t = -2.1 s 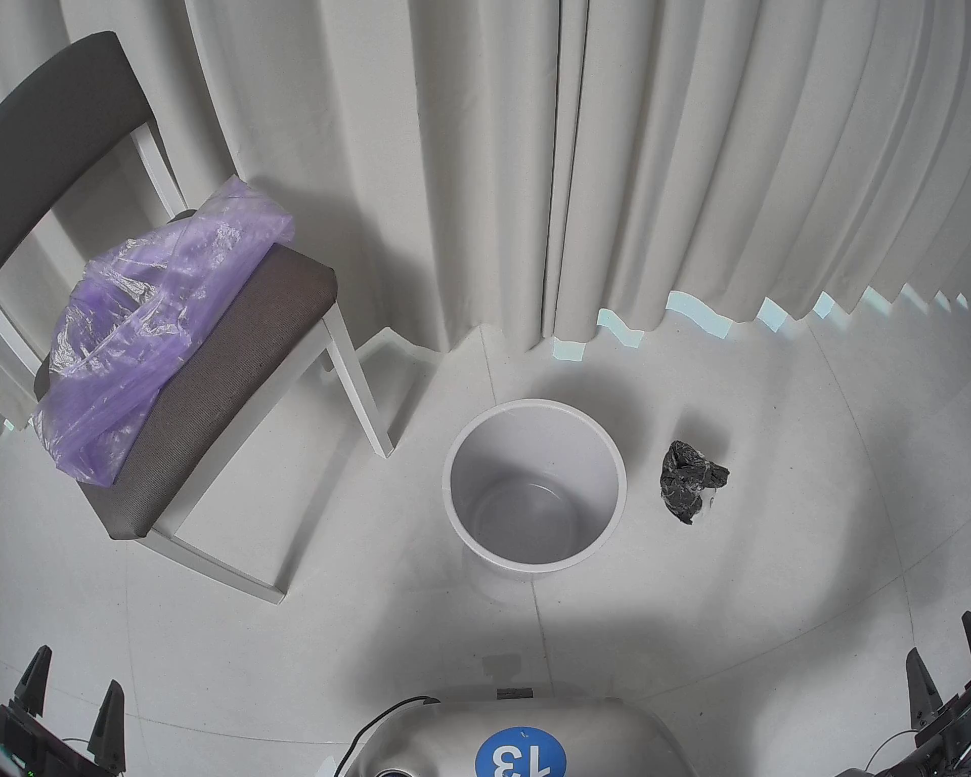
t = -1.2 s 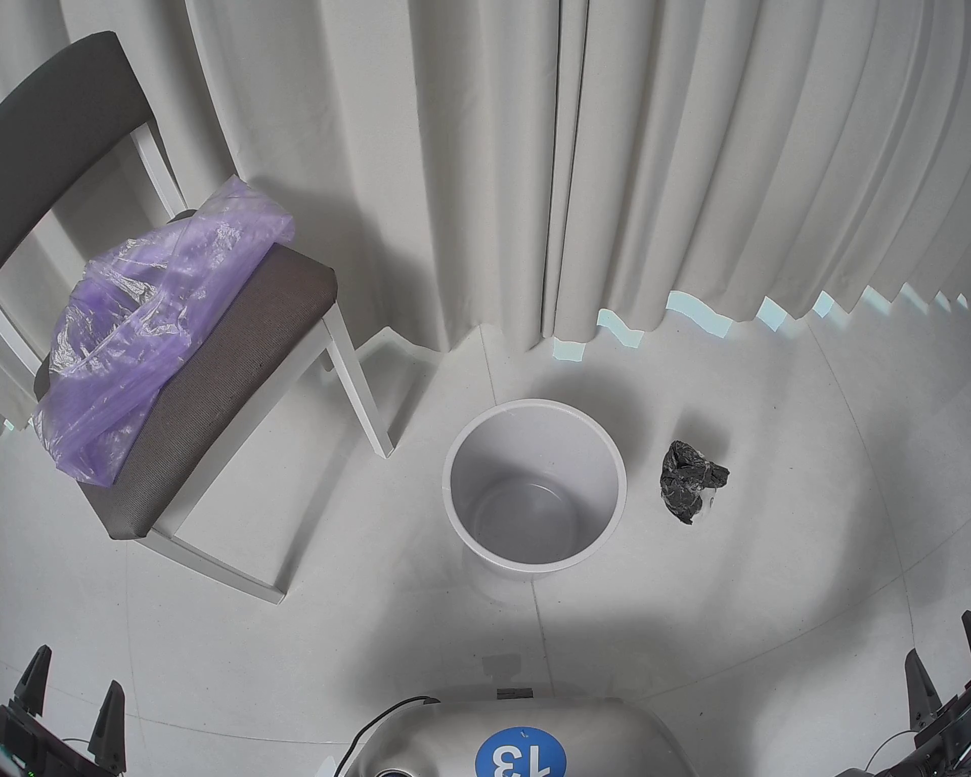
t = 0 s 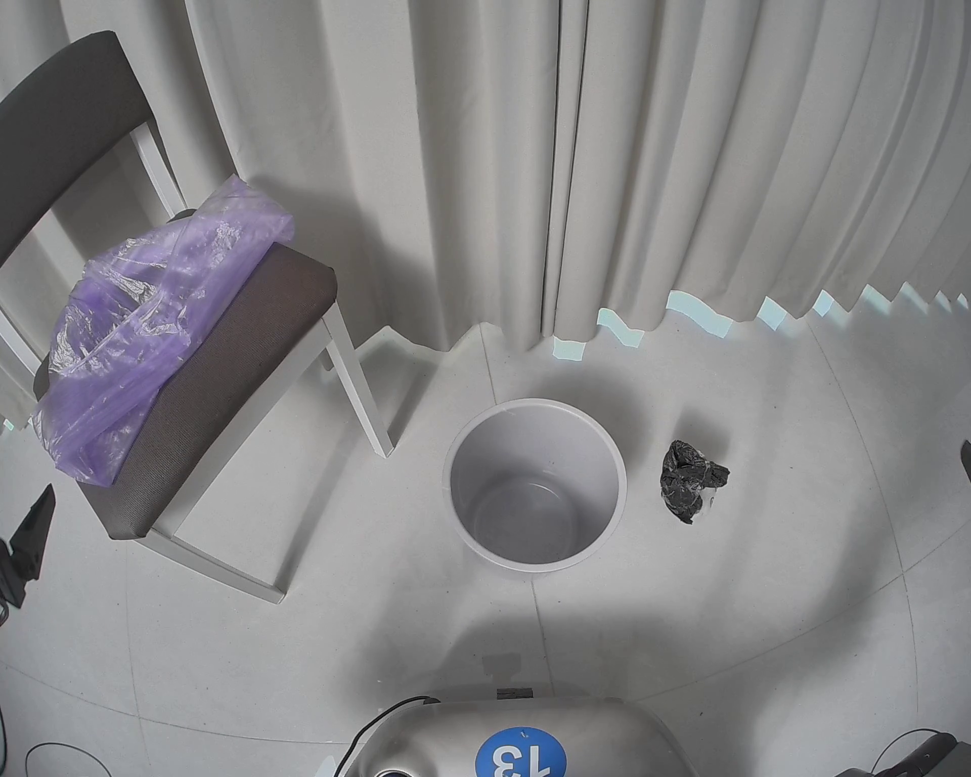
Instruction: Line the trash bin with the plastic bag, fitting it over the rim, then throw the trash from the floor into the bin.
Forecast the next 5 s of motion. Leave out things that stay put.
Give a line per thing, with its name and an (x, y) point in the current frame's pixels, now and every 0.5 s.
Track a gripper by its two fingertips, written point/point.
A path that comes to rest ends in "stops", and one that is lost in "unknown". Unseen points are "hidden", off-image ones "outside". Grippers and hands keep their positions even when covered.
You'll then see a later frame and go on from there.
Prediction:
purple plastic bag: (155, 322) (155, 322) (155, 322) (155, 322) (154, 320) (153, 319) (155, 308) (161, 294) (179, 274) (199, 269) (215, 284)
robot's left gripper: outside/(58, 494) (34, 415)/(107, 457) (39, 409)/(107, 445) (35, 414)/(101, 446) (66, 430)/(69, 431) (56, 409)/(59, 410) (49, 370)/(53, 372) (51, 312)/(55, 314) (55, 246)/(59, 247) (53, 194)/(57, 195) (52, 197)/(56, 197)
robot's right gripper: (961, 435)/outside (905, 408)/(953, 396) (890, 412)/(939, 401) (883, 416)/(933, 405) (883, 416)/(933, 404) (882, 382)/(929, 377) (846, 351)/(901, 353) (785, 325)/(852, 330) (735, 396)/(809, 378) (698, 443)/(775, 415) (576, 459)/(672, 424)

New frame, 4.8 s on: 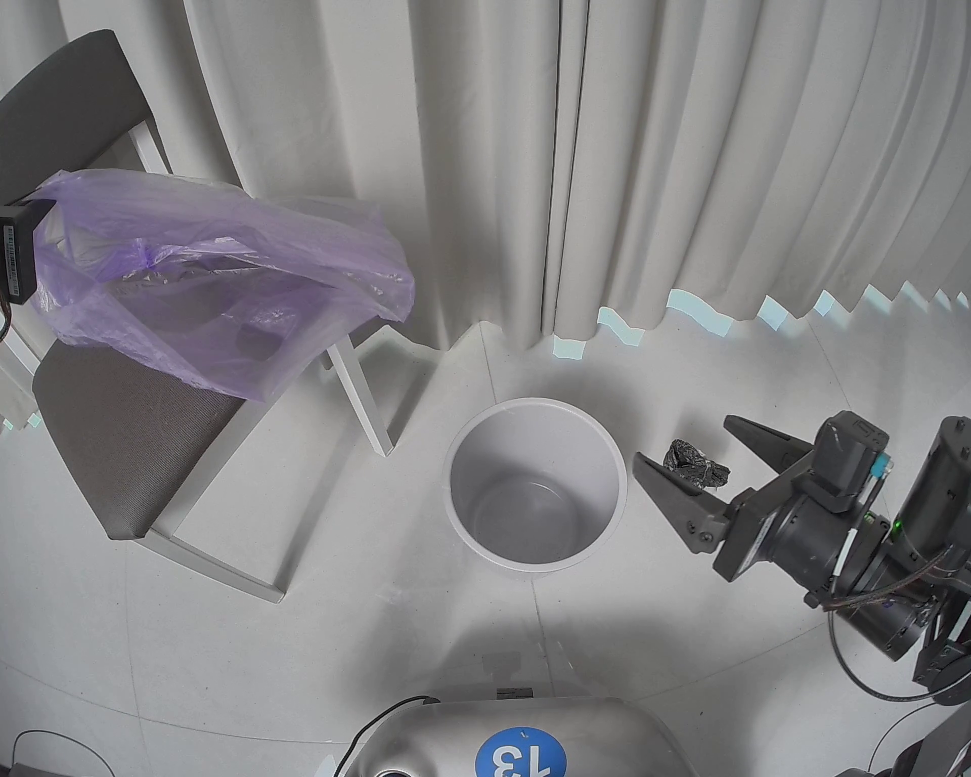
purple plastic bag: (215, 278) (215, 294) (214, 311) (198, 330) (172, 357) (164, 367) (167, 363) (170, 360) (179, 345) (191, 340) (192, 342)
robot's left gripper: (52, 196)/(56, 197) (60, 194)/(64, 194) (61, 188)/(65, 189) (52, 163)/(56, 163) (50, 161)/(54, 161) (45, 164)/(48, 165) (39, 176)/(43, 176) stops
robot's right gripper: (629, 457)/(718, 422) (503, 512)/(605, 470) (431, 495)/(534, 466) (391, 490)/(493, 469) (305, 608)/(407, 567) (263, 626)/(361, 591) (258, 559)/(362, 535) (288, 529)/(389, 511) (350, 491)/(448, 482) (372, 443)/(472, 442) (372, 434)/(470, 434)

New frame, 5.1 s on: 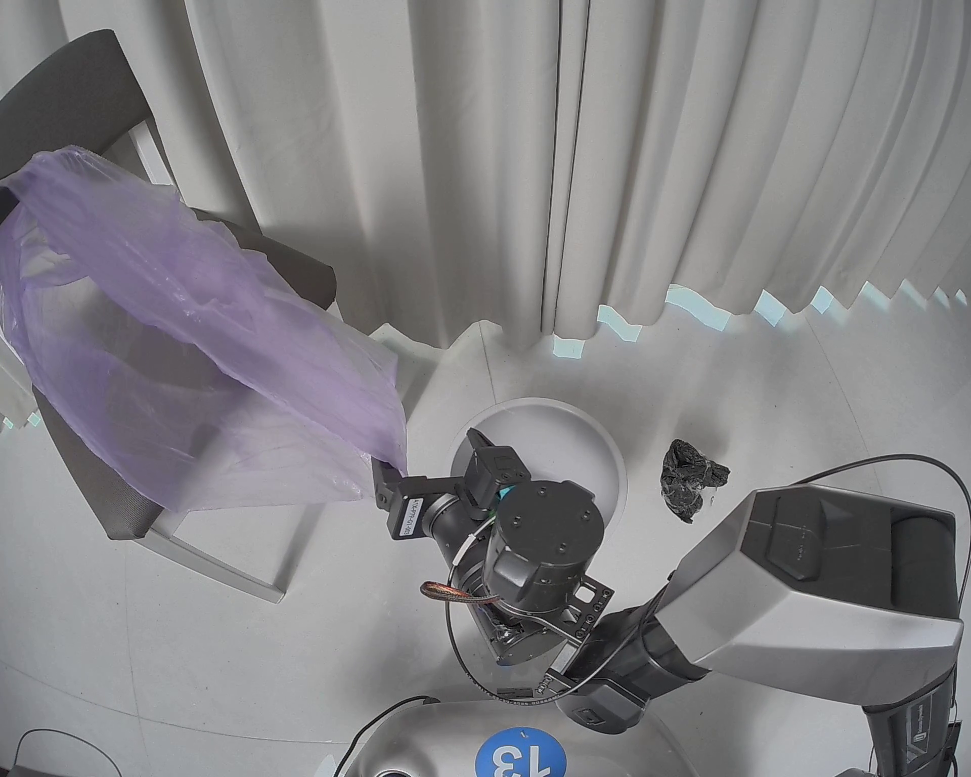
purple plastic bag: (193, 343) (205, 363) (265, 425) (361, 464) (457, 503) (534, 539) (559, 551) (568, 505) (540, 502) (526, 510) (553, 502)
robot's left gripper: (34, 175)/(37, 176) (37, 203)/(41, 204) (56, 312)/(60, 314) (161, 485)/(166, 490) (302, 473)/(307, 477) (517, 533)/(523, 537) (539, 474)/(544, 475) (526, 435)/(531, 436) (511, 440)/(516, 440) (510, 432)/(515, 432) (529, 409)/(533, 409)
robot's right gripper: (382, 436)/(458, 435) (420, 443)/(425, 443) (523, 468)/(529, 467) (669, 534)/(674, 531) (663, 554)/(667, 550) (632, 505)/(636, 503) (644, 460)/(648, 459) (646, 430)/(649, 430) (599, 458)/(603, 457) (617, 470)/(621, 470) (681, 468)/(684, 468)

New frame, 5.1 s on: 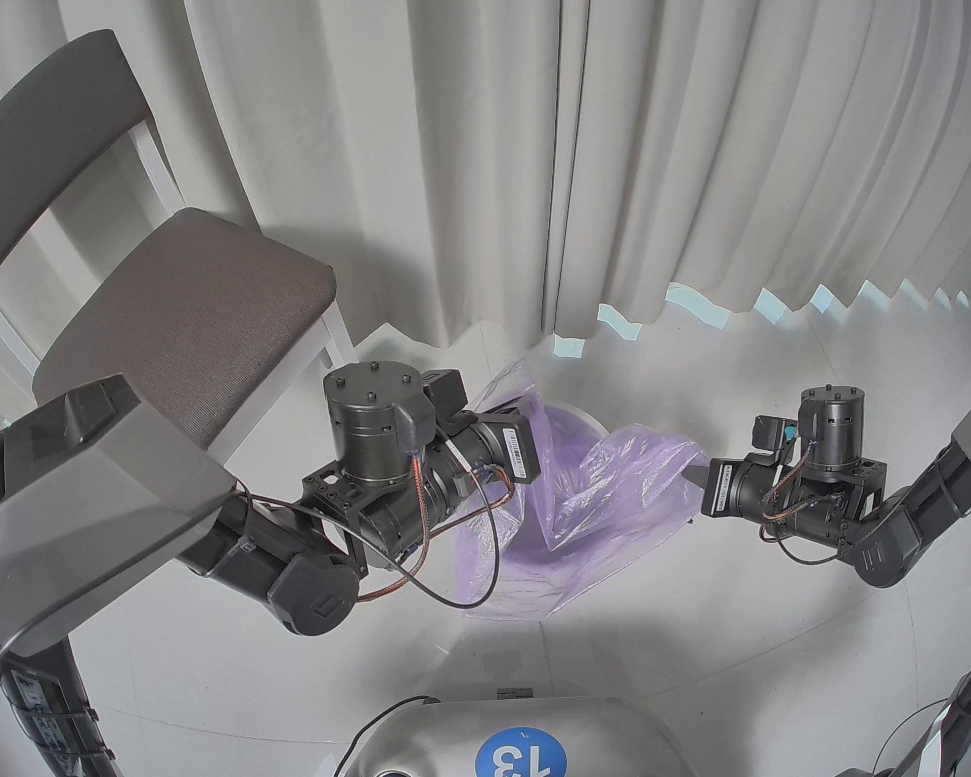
purple plastic bag: (558, 501) (565, 486) (567, 478) (566, 477) (550, 480) (525, 485) (511, 489) (523, 492) (531, 504) (539, 516) (546, 527)
robot's left gripper: (531, 406)/(536, 406) (524, 378)/(528, 377) (520, 373)/(524, 372) (540, 385)/(543, 384) (464, 393)/(468, 392) (445, 374)/(448, 373) (468, 374)/(472, 373) (452, 383)/(455, 382) (425, 422)/(428, 421) (407, 451)/(411, 450) (398, 474)/(402, 474)
robot's right gripper: (688, 470)/(691, 470) (700, 460)/(703, 460) (706, 455)/(708, 455) (707, 447)/(710, 447) (665, 429)/(668, 430) (592, 427)/(594, 429) (566, 454)/(569, 454) (642, 433)/(645, 434) (680, 447)/(683, 447) (700, 473)/(703, 473) (713, 493)/(716, 493)

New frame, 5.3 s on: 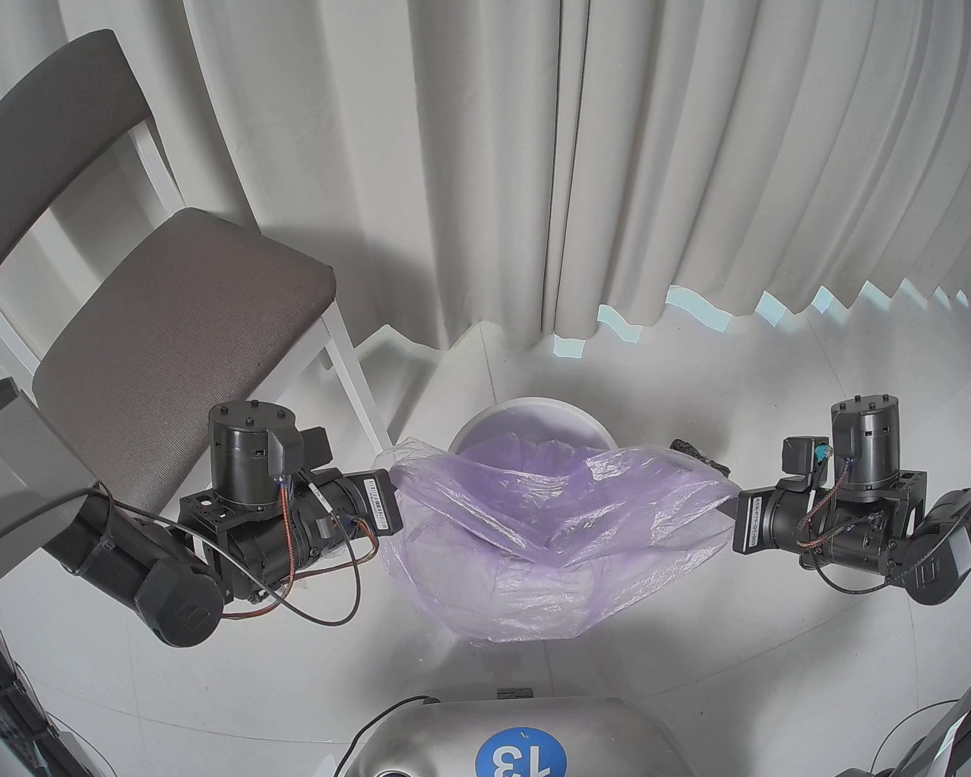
purple plastic bag: (551, 534) (549, 539) (548, 502) (547, 507) (552, 522) (555, 546) (549, 534) (545, 521) (541, 508) (543, 492) (542, 501)
robot's left gripper: (397, 482)/(401, 482) (414, 473)/(417, 473) (432, 433)/(435, 433) (404, 456)/(408, 456) (372, 486)/(376, 485) (370, 511)/(374, 511) (407, 470)/(411, 469) (413, 427)/(416, 427) (414, 428)/(417, 427) (432, 405)/(435, 404) (424, 419)/(427, 419)
robot's right gripper: (720, 503)/(723, 503) (708, 514)/(711, 513) (698, 455)/(701, 455) (711, 479)/(714, 480) (754, 473)/(757, 472) (756, 491)/(759, 491) (728, 478)/(731, 478) (708, 437)/(711, 438) (685, 478)/(688, 479) (691, 484)/(693, 485) (680, 497)/(683, 498)

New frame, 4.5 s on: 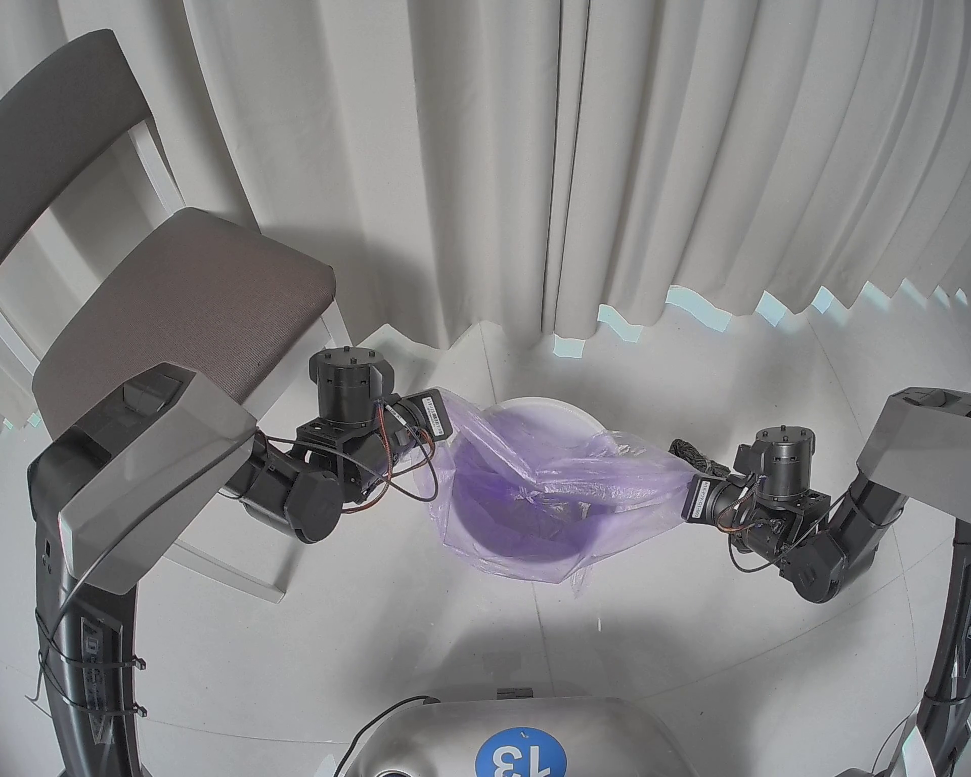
robot's left gripper: (432, 405)/(435, 404) (424, 419)/(427, 419) (429, 392)/(432, 391) (420, 413)/(423, 412) (417, 419)/(420, 419) (411, 427)/(414, 427) (411, 436)/(416, 436) (362, 455)/(432, 457) (335, 458)/(408, 478) stops
robot's right gripper: (691, 484)/(693, 485) (680, 497)/(683, 498) (681, 482)/(684, 483) (674, 509)/(676, 509) (651, 520)/(711, 512) (657, 490)/(720, 474) (578, 413)/(649, 385) (547, 454)/(617, 420) (531, 486)/(593, 445) (522, 487)/(578, 451) (554, 451)/(557, 449)

